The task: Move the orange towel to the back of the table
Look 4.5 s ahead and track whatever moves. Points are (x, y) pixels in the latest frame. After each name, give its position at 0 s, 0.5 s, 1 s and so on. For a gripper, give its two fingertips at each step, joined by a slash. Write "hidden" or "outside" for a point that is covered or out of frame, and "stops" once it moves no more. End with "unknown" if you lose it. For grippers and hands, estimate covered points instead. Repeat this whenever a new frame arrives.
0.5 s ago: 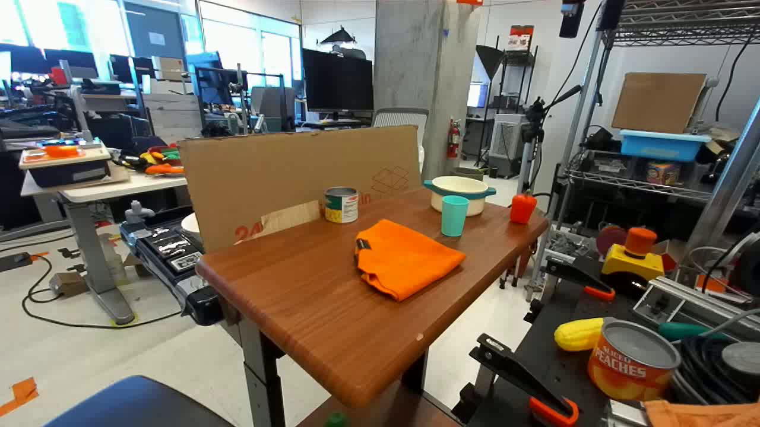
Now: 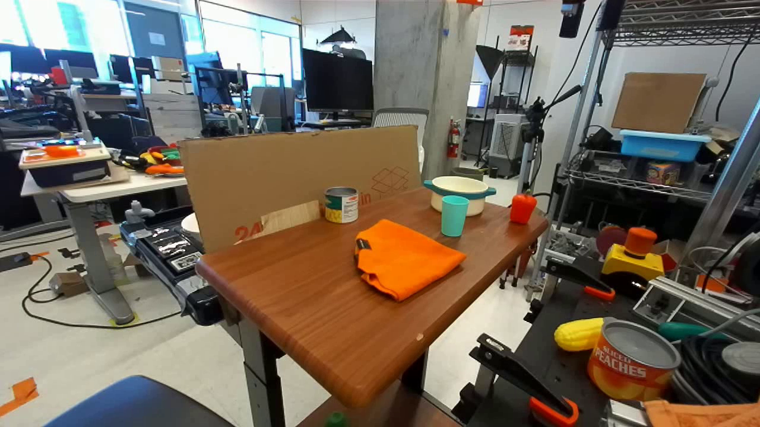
orange towel: (405, 257) (405, 257) (405, 257) (405, 257) (405, 257) (405, 257) (405, 257) (403, 257) (376, 254) (343, 250)
gripper: (607, 29)/(570, 37) (607, 29)/(570, 37) (607, 29)/(570, 37) (605, 34)/(567, 42) (557, 80)/(518, 87) (512, 148)/(476, 163) (483, 204)/(448, 225) (449, 234)/(414, 257) (415, 250)/(382, 277) (355, 243)/(319, 269)

